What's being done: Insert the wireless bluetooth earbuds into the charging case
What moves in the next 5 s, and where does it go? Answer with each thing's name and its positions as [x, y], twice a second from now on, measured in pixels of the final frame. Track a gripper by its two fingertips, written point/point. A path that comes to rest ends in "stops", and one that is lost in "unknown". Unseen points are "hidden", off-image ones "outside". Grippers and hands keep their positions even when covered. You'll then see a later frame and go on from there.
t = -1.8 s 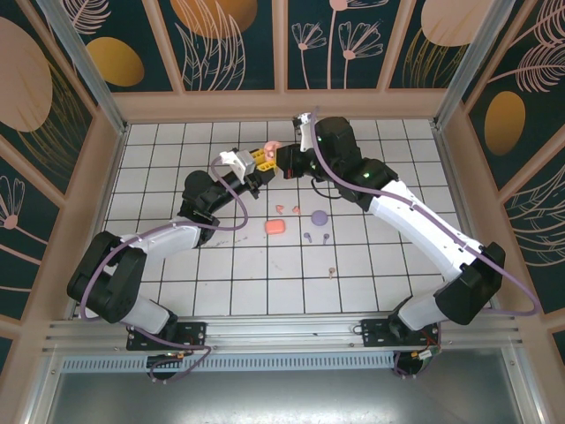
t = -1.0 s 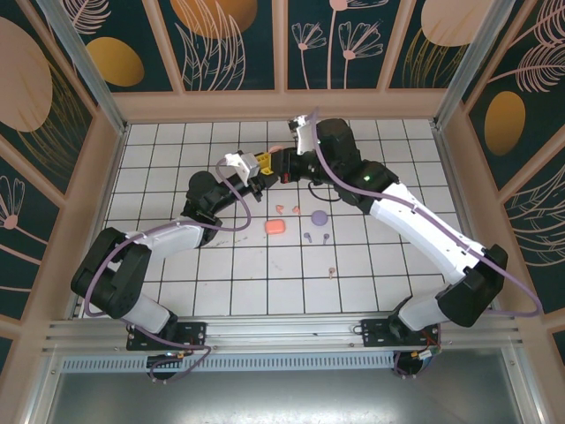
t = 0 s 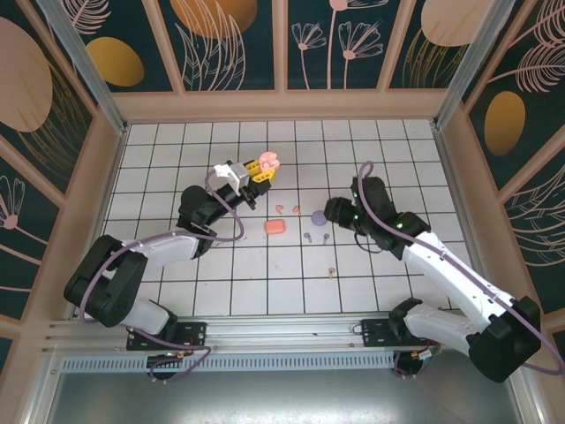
round pink charging case: [268, 162] [265, 165] [261, 169] [260, 170] [260, 170] [260, 170] [260, 170] [260, 170] [260, 170] [260, 169] [263, 165]
pink earbud: [267, 164] [263, 168] [259, 172] [257, 173] [257, 173] [257, 173] [257, 173] [257, 173] [257, 173] [258, 172] [260, 168]
robot's left gripper: [270, 165]/[273, 169] [263, 170]/[267, 175] [261, 173]/[265, 178] [261, 173]/[265, 177] [261, 173]/[265, 178] [261, 173]/[265, 178] [261, 173]/[265, 178] [261, 173]/[265, 178] [261, 173]/[265, 178] [262, 172]/[266, 177] [264, 166]/[268, 171]
robot's right gripper: [329, 207]/[343, 212] [326, 254]/[341, 260] [327, 263]/[342, 269] [324, 266]/[338, 269] [325, 267]/[337, 270] [325, 268]/[337, 271] [324, 269]/[335, 272] [325, 269]/[335, 271] [326, 269]/[331, 270] [326, 262]/[329, 262] [314, 217]/[317, 218]

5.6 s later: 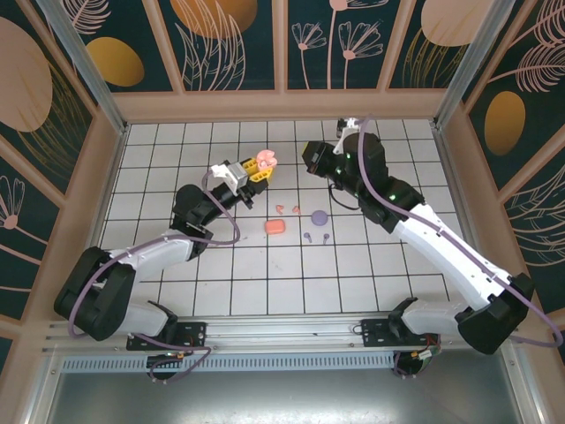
pink earbud: hidden hidden [275, 148] [275, 150] [275, 152] [275, 154] [275, 155] [268, 155] [267, 160] [267, 160] hidden
robot's right gripper: [307, 147]/[309, 148] [285, 136]/[287, 137] [280, 142]/[281, 143] [278, 144]/[280, 145] [277, 147]/[278, 147] [279, 149]/[280, 150] [280, 147]/[282, 148] [272, 144]/[273, 144] [274, 151]/[275, 151] stops

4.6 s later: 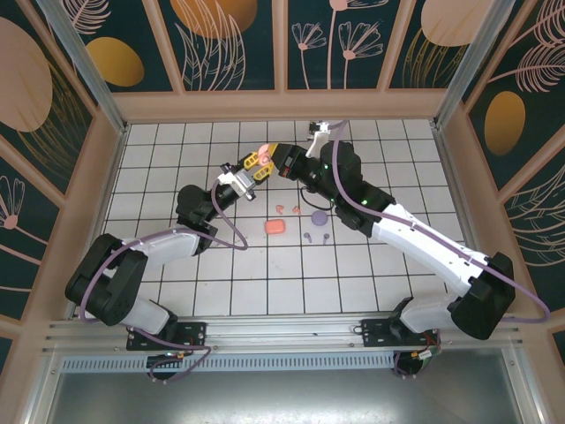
round pink charging case: [267, 154] [267, 152] [268, 151] [268, 150] [274, 161] [279, 172] hidden hidden hidden hidden hidden
robot's left gripper: [267, 155]/[272, 161] [268, 153]/[272, 158] [270, 153]/[274, 159] [269, 151]/[273, 157] [273, 160]/[277, 166] [278, 169]/[281, 175] [278, 167]/[281, 171] [271, 171]/[275, 171] [257, 184]/[261, 183] [251, 190]/[255, 188] [241, 191]/[250, 188]
robot's right gripper: [272, 149]/[273, 149] [273, 150]/[274, 150] [273, 152]/[277, 153] [275, 152]/[292, 157] [300, 121]/[302, 122] [272, 143]/[273, 143] [322, 159]/[323, 159] [333, 194]/[340, 198] [330, 195]/[342, 202] [328, 195]/[341, 202] [324, 195]/[340, 203]

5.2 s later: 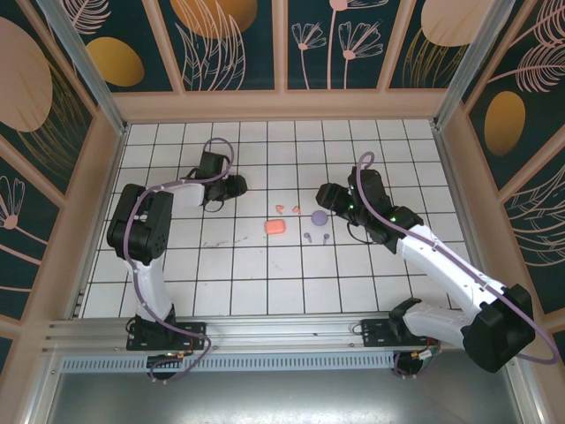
coral rectangular charging case: [275, 227] [275, 227] [275, 227] [275, 227] [275, 227] [275, 227] [274, 225] [273, 206] [271, 176] [264, 169] [258, 169]
robot's left gripper: [232, 190]/[242, 187] [213, 183]/[230, 178] [190, 165]/[217, 156] [180, 166]/[204, 151] [182, 169]/[203, 151] [181, 171]/[201, 153] [188, 186]/[206, 168] [200, 192]/[217, 180] [225, 186]/[235, 185] [245, 191]/[250, 189] [245, 173]/[251, 174]
robot's right gripper: [322, 193]/[340, 201] [318, 200]/[338, 208] [287, 211]/[308, 215] [269, 220]/[291, 223] [265, 224]/[286, 225] [267, 227]/[287, 227] [268, 227]/[285, 227] [260, 204]/[277, 208] [270, 169]/[283, 179] [257, 158]/[269, 170] [252, 163]/[264, 175]

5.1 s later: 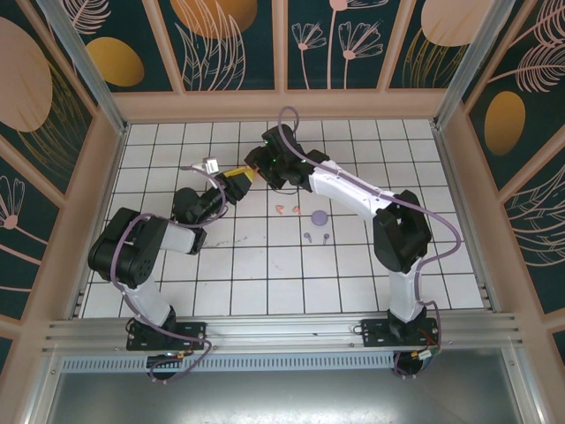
coral rectangular charging case: [257, 169] [252, 170] [252, 171] [252, 171] [252, 172] [265, 164] [274, 161] [276, 164] stops
robot's left gripper: [245, 170]/[252, 171] [244, 171]/[252, 173] [246, 170]/[251, 171] [248, 169]/[251, 170] [250, 171]/[253, 172] [264, 158]/[266, 160] [272, 158]/[274, 160] [273, 161]/[274, 163] [271, 159]/[272, 161] [273, 161]/[274, 163] [275, 164]/[276, 167]
robot's right gripper: [250, 163]/[263, 175] [247, 164]/[260, 176] [244, 166]/[257, 177] [244, 164]/[257, 176] [258, 151]/[272, 166] [303, 160]/[318, 170] [290, 172]/[303, 168] [281, 166]/[292, 163] [282, 164]/[291, 162] [296, 163]/[304, 163] [290, 167]/[295, 165]

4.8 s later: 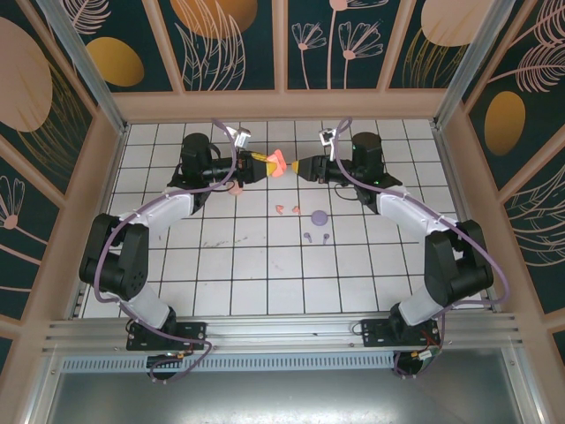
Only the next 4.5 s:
robot's left gripper: [274, 163]/[275, 165] [276, 165]/[277, 167] [277, 165]/[278, 167] [277, 164]/[278, 166] [268, 149]/[277, 158] [260, 141]/[270, 153] [265, 159]/[272, 167] [270, 170]/[275, 176] [274, 173]/[277, 178] [274, 174]/[276, 177]
robot's right gripper: [293, 165]/[299, 164] [287, 170]/[292, 169] [285, 169]/[288, 168] [286, 167]/[286, 167] [289, 158]/[289, 158] [293, 164]/[294, 164] [292, 167]/[293, 167] [288, 166]/[288, 166] stops

